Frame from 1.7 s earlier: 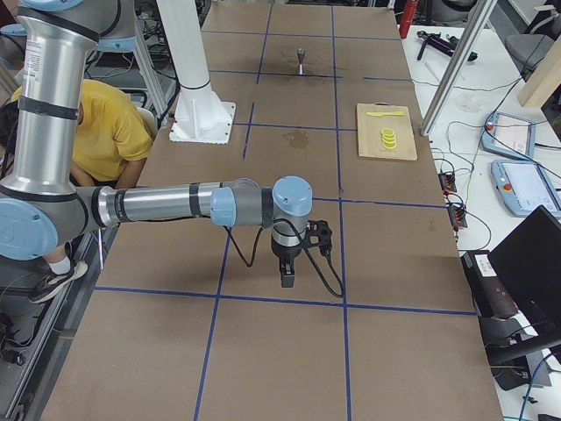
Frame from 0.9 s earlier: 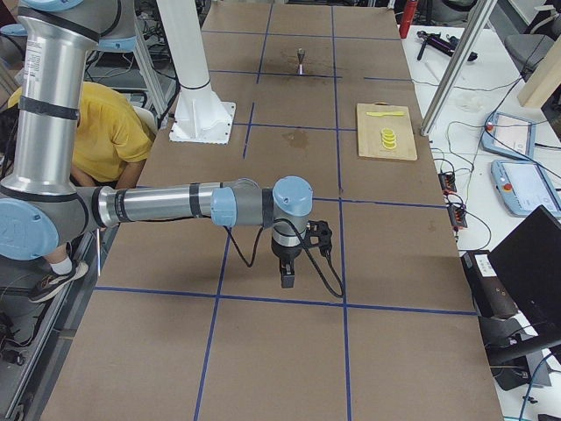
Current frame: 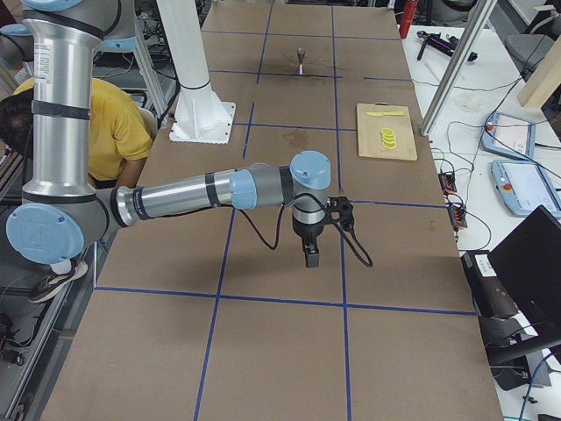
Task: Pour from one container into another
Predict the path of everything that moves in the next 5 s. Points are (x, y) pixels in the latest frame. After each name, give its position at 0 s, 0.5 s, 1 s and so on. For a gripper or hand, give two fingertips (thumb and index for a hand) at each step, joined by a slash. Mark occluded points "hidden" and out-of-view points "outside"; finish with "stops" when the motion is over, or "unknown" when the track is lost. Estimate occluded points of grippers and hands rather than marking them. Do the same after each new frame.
robot's left gripper: outside/(316, 6) outside/(317, 6) outside/(319, 7) outside/(320, 6) (331, 2)/(322, 8) (327, 18)/(318, 24) (318, 32)/(310, 37) (310, 45)/(304, 51) (305, 49)/(300, 56) (302, 55)/(297, 63) (302, 61)/(298, 68)

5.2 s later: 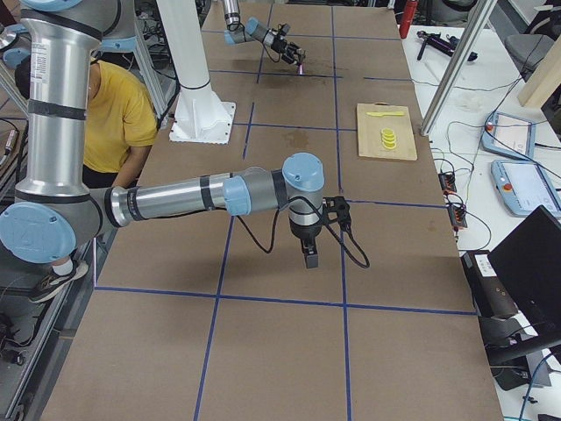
robot's left gripper: (302, 62)/(298, 70) (301, 64)/(297, 71) (301, 65)/(297, 72) (301, 67)/(299, 71) (301, 67)/(299, 71) (301, 67)/(299, 71) (301, 67)/(300, 69) (300, 63)/(299, 65) (298, 62)/(296, 63) (294, 66)/(291, 68) (298, 73)/(294, 74)

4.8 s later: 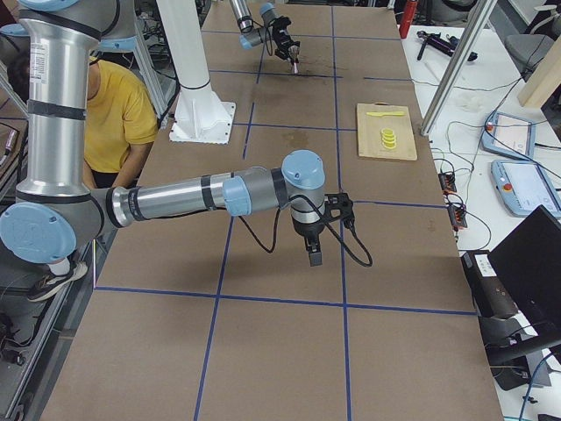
metal jigger: (295, 60) (297, 72) (299, 85) (301, 97) stops
green-handled reacher stick: (94, 247) (95, 243) (96, 239) (96, 236) (97, 233) (97, 231) stops
robot's left gripper: (295, 69)/(291, 70) (302, 80)/(298, 80) (306, 96)/(301, 96) (300, 107)/(295, 107) stops
robot's right gripper: (309, 235)/(315, 263) (310, 235)/(315, 264) (310, 236)/(315, 265) (311, 235)/(315, 264) (322, 220)/(323, 249) (333, 192)/(332, 219) (332, 173)/(329, 197) (321, 171)/(318, 191) (308, 171)/(305, 190) (301, 182)/(298, 199) (296, 184)/(293, 202)

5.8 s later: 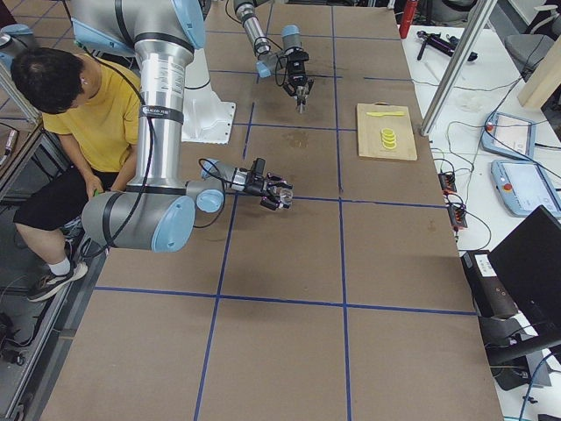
small clear glass cup: (286, 197) (286, 197) (286, 197) (286, 197) (286, 197) (287, 194) (291, 184) (295, 175) (302, 156) (313, 128) (315, 108)
robot's right gripper: (293, 189)/(291, 206) (291, 190)/(289, 206) (292, 191)/(290, 206) (293, 195)/(291, 208) (293, 198)/(292, 207) (294, 194)/(293, 203) (297, 186)/(296, 195) (300, 175)/(300, 184) (311, 164)/(313, 171) (323, 136)/(325, 142) (319, 107)/(322, 111)

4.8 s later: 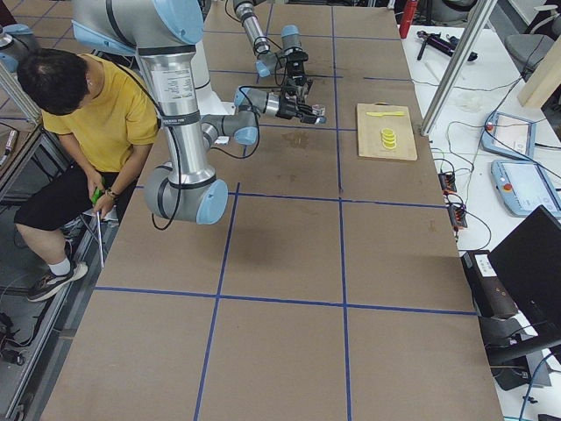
small clear glass cup: (318, 113) (310, 103) (303, 92) (302, 91) (302, 90) (302, 89) (303, 88) (303, 87) stops
hand on the left: (103, 189)/(95, 198) (103, 190)/(95, 199) (103, 191)/(96, 199) (103, 191)/(95, 199) (103, 191)/(95, 198) (103, 190)/(95, 198) (102, 191)/(93, 199) (100, 192)/(92, 200) (97, 189)/(89, 197) (84, 172)/(78, 178) (72, 155)/(67, 158)
robot's right gripper: (324, 119)/(327, 124) (312, 100)/(315, 103) (306, 96)/(310, 99) (305, 98)/(309, 100) (305, 96)/(309, 98) (305, 96)/(309, 95) (305, 95)/(309, 93) (305, 95)/(310, 90) (306, 94)/(311, 88) stops

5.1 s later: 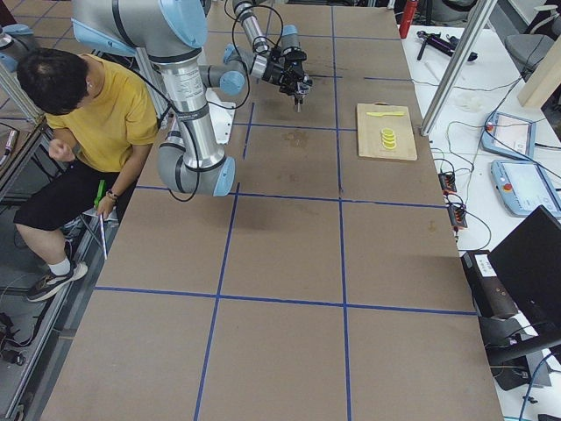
metal jigger: (299, 99) (298, 99) (298, 99) (297, 98) (297, 97) (297, 92) (299, 85) (300, 77) (297, 64) (296, 51) (296, 44)
small clear glass cup: (305, 84) (305, 83) (306, 82) (316, 89) (326, 96) (330, 100) (330, 103) stops
green-handled reacher stick: (102, 220) (102, 220) (102, 220) (102, 220) (102, 220) (100, 223) (98, 227) (96, 231) (97, 229) (96, 231) (96, 233)
hand on the left: (70, 153)/(66, 156) (60, 134)/(55, 135) (49, 115)/(44, 114) (49, 125)/(44, 125) (50, 135)/(45, 137) (64, 151)/(58, 155) (85, 169)/(77, 176) (105, 186)/(95, 197) (101, 190)/(92, 198) stops
robot's left gripper: (298, 108)/(294, 109) (298, 108)/(294, 108) (298, 107)/(294, 108) (298, 107)/(293, 107) (297, 106)/(293, 106) (297, 104)/(293, 104) (300, 97)/(296, 98) (303, 85)/(299, 86) (299, 73)/(294, 73) (292, 61)/(288, 61) (297, 51)/(294, 52)
robot's right gripper: (308, 93)/(312, 85) (308, 92)/(313, 85) (309, 87)/(314, 82) (316, 90)/(321, 87) (329, 99)/(334, 98) (334, 107)/(338, 108) (335, 109)/(338, 111) stops

